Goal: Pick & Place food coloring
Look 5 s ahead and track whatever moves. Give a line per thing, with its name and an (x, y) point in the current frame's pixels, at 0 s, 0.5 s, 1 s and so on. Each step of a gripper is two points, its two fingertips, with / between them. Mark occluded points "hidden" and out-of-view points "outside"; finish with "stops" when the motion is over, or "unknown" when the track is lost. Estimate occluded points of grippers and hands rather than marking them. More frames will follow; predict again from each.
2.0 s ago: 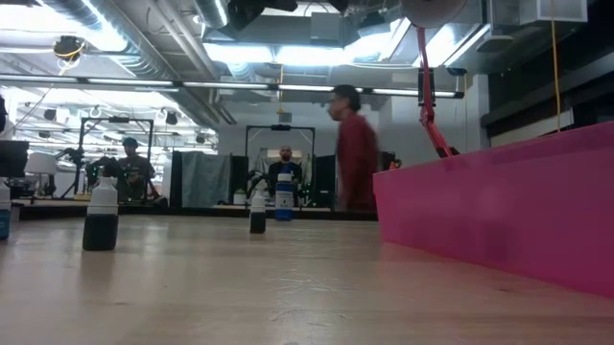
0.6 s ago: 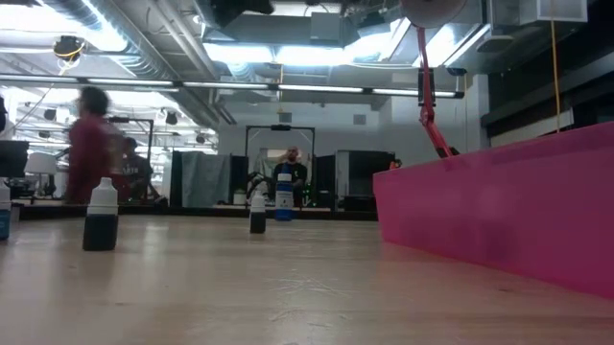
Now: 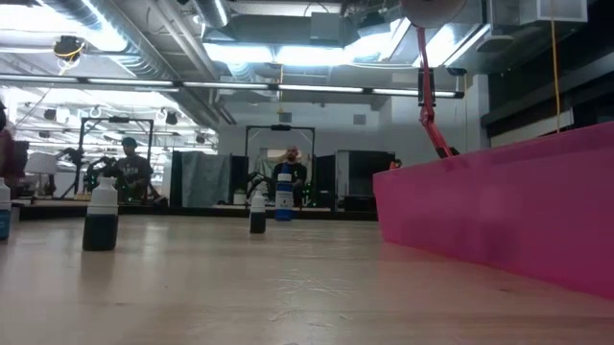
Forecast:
dark food coloring bottle with white cap: hidden (503, 34) (593, 123) (568, 154) (543, 185) (518, 217) (511, 219) stops
robot's left gripper: outside outside outside outside outside outside outside (232, 68)/(228, 47) (220, 146)/(215, 136) (220, 193)/(211, 192) (229, 229)/(218, 234)
robot's right gripper: outside (504, 14)/(500, 18) (603, 93)/(587, 100) (574, 147)/(557, 150) (517, 181)/(505, 182) (540, 190)/(502, 196) (490, 61)/(459, 79) outside outside outside outside

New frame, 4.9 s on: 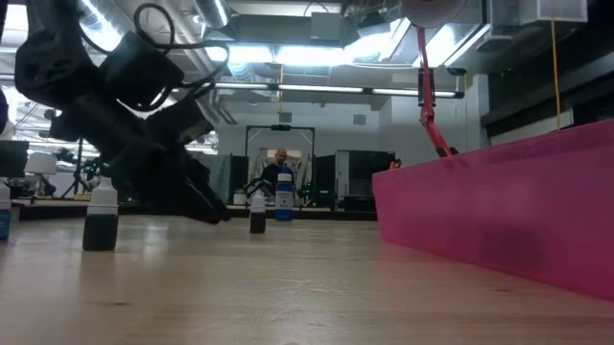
dark food coloring bottle with white cap: (257, 213) (257, 213) (257, 213) (257, 213) (257, 213) (257, 213) (264, 184) (264, 94) (266, 39) (276, 23) (285, 8)
robot's left gripper: (231, 220)/(220, 223) (249, 232)/(240, 237) (264, 228)/(257, 233) (264, 230)/(252, 236) (262, 232)/(255, 233) (265, 231)/(261, 230) (266, 221)/(265, 218) (270, 112)/(269, 106) (274, 9)/(273, 1) (286, 17)/(286, 10) (294, 22)/(294, 15)
robot's right gripper: outside outside outside outside outside outside outside outside outside outside outside/(287, 11)

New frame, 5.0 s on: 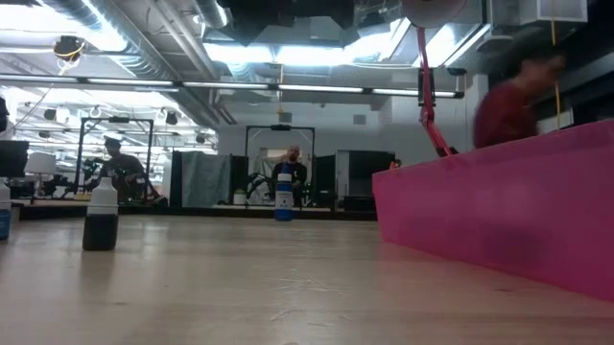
dark food coloring bottle with white cap: (285, 8) (285, 7) (300, 9) (336, 15) (427, 54) (535, 102) (575, 139) (578, 188) (579, 219) (580, 231) (580, 233)
robot's left gripper: (294, 22)/(294, 15) (294, 22)/(293, 15) (290, 28)/(289, 16) (275, 62)/(274, 34) (285, 53)/(282, 25) (294, 40)/(291, 6) (299, 35)/outside (299, 38)/(300, 4) (299, 38)/(299, 5) (297, 39)/(297, 5) (256, 34)/(252, 2)
robot's right gripper: outside/(287, 11) outside/(287, 2) outside outside (416, 47)/(417, 52) (572, 94)/(559, 103) (598, 132)/(577, 139) (589, 178)/(566, 182) (552, 199)/(532, 200) (595, 198)/(541, 204) (550, 100)/(516, 118)

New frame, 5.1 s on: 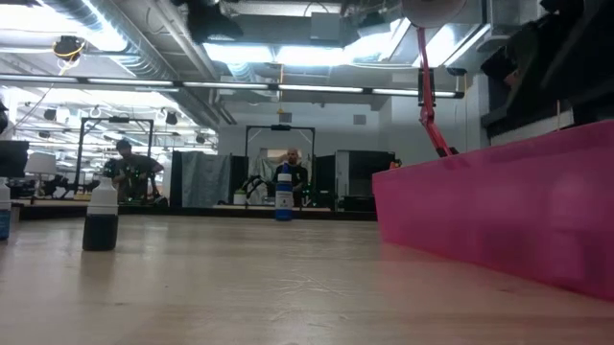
robot's left gripper: (244, 34)/(240, 3) (172, 79)/(178, 52) (112, 129)/(84, 112) (121, 149)/(86, 132) (108, 160)/(69, 141) (70, 167)/(31, 141) (25, 208)/outside outside (5, 248)/outside outside outside
robot's right gripper: (551, 90)/(519, 109) (502, 16)/(482, 41) outside/(488, 12) outside/(466, 27) outside/(458, 33) (502, 11)/(466, 50) (510, 32)/(474, 65) (527, 44)/(487, 76) (527, 45)/(488, 78) (526, 44)/(489, 78) (523, 39)/(487, 75)

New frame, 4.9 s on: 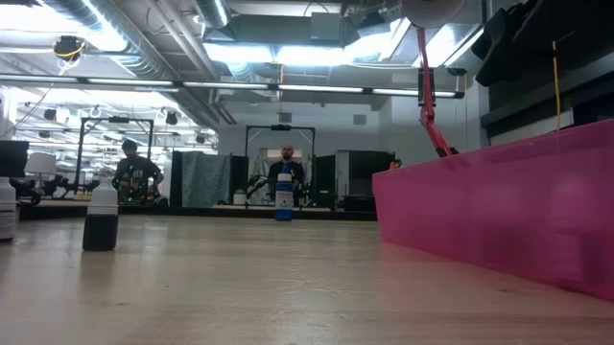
blue-labelled food coloring bottle: (5, 211) (5, 211) (14, 178) (89, 38) hidden hidden hidden hidden hidden hidden hidden
robot's left gripper: outside (0, 245)/outside (5, 205)/(1, 202) (131, 43)/(128, 35) outside outside outside outside outside outside outside
robot's right gripper: (524, 39)/(487, 75) (524, 39)/(487, 75) outside/(448, 21) outside outside outside outside outside outside outside outside

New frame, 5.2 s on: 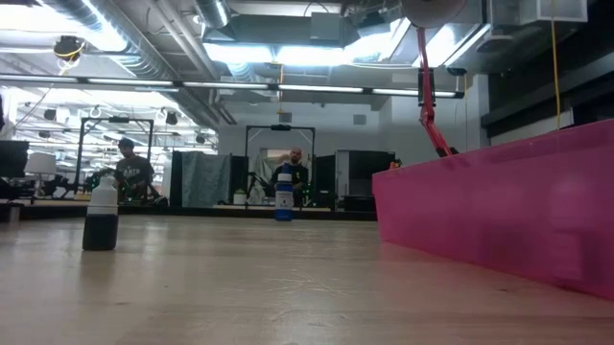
blue-labelled food coloring bottle: hidden (407, 2) (487, 105) (538, 90) (583, 128) hidden hidden hidden hidden hidden hidden
robot's left gripper: outside (253, 27)/(259, 7) (255, 31)/(261, 13) (254, 32)/(262, 13) (255, 32)/(263, 13) (255, 32)/(264, 13) (255, 31)/(264, 13) (254, 29)/(262, 7) (215, 34)/(221, 11) (122, 130)/(111, 114) (95, 190)/(49, 183)
robot's right gripper: outside outside (486, 98)/(481, 101) (537, 83)/(532, 92) (601, 112)/(586, 122) (579, 159)/(562, 164) (589, 220)/(564, 221) outside/(571, 197) (522, 7)/(496, 52) outside outside

